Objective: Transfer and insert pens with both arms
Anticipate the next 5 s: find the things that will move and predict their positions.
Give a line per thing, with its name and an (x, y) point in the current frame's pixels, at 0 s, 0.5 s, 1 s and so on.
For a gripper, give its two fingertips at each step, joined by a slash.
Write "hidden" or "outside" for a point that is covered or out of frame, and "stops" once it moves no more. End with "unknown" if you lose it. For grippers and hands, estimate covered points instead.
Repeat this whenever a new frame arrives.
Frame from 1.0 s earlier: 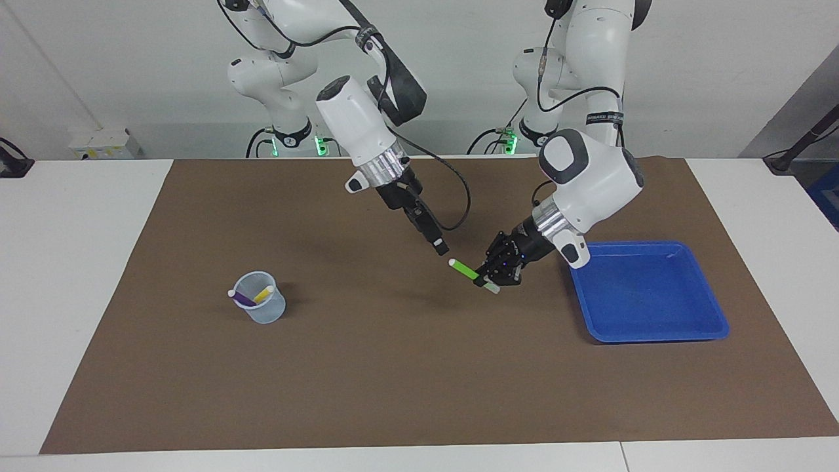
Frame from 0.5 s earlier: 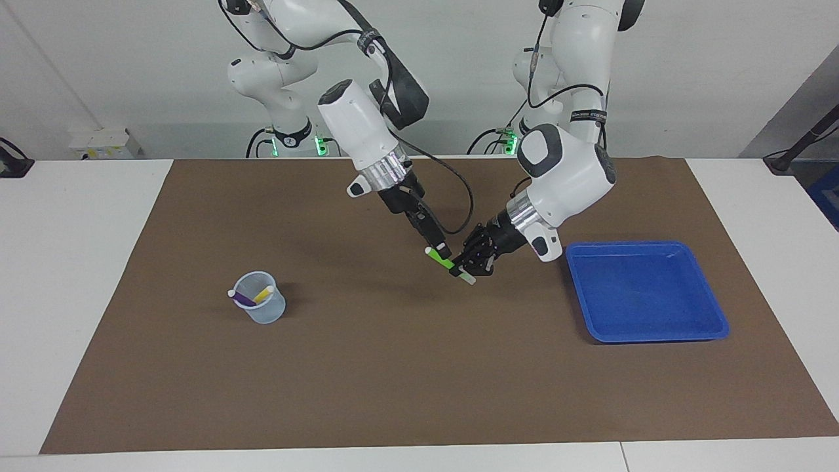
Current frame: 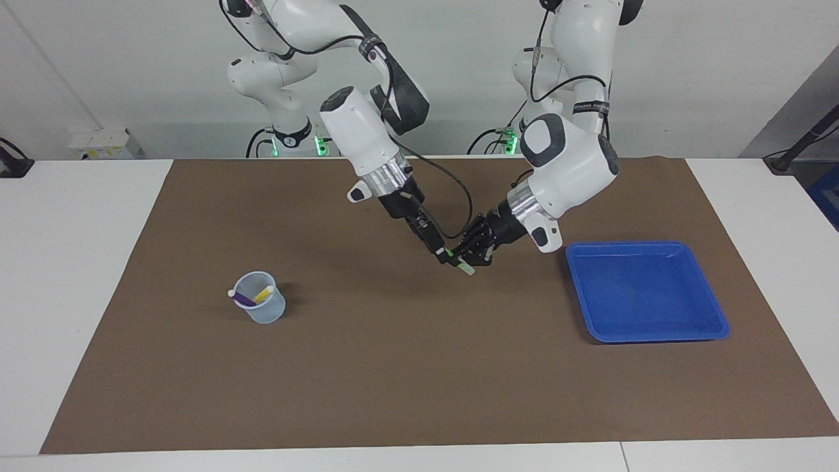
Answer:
green pen: (452, 258) (455, 258) (456, 258) (456, 259) (427, 260) (374, 258) (319, 249) (278, 248) (248, 263) (246, 279) (252, 285)
robot's left gripper: (452, 265)/(453, 259) (457, 265)/(456, 260) (456, 266)/(456, 259) (462, 273)/(461, 248) (505, 276)/(514, 250) (565, 270)/(592, 254) (618, 254)/(659, 252) (634, 192)/(679, 190) (637, 179)/(684, 181) (629, 164)/(676, 165) (625, 161)/(673, 162)
robot's right gripper: (436, 251)/(446, 261) (440, 255)/(443, 258) (440, 256)/(443, 258) (440, 256)/(443, 259) (423, 257)/(428, 259) (360, 260)/(367, 261) (311, 250)/(319, 250) (267, 245)/(276, 244) (240, 263)/(250, 261) (237, 279)/(246, 278) (246, 282)/(255, 280)

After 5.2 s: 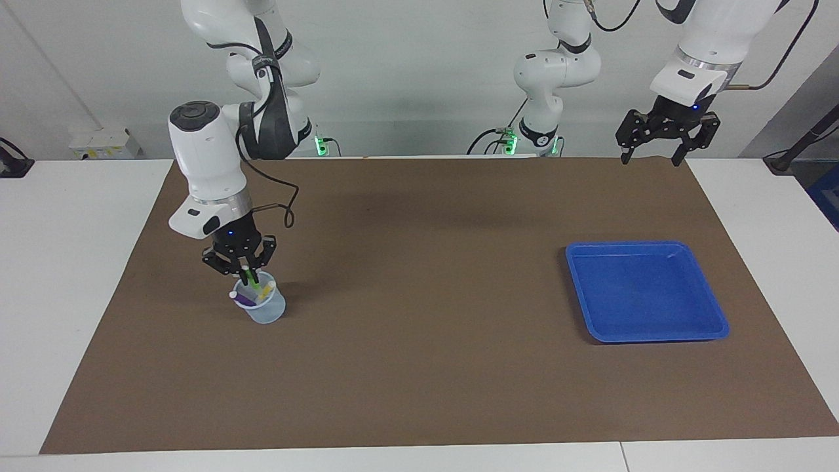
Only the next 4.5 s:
green pen: (254, 287) (260, 296) (263, 301) stops
robot's right gripper: (247, 283)/(255, 281) (244, 283)/(259, 280) (232, 283)/(268, 275) (229, 282)/(272, 272) (222, 279)/(269, 269) (214, 253)/(262, 243) (200, 217)/(249, 212) (191, 198)/(240, 195) (188, 193)/(238, 189) (184, 182)/(233, 178)

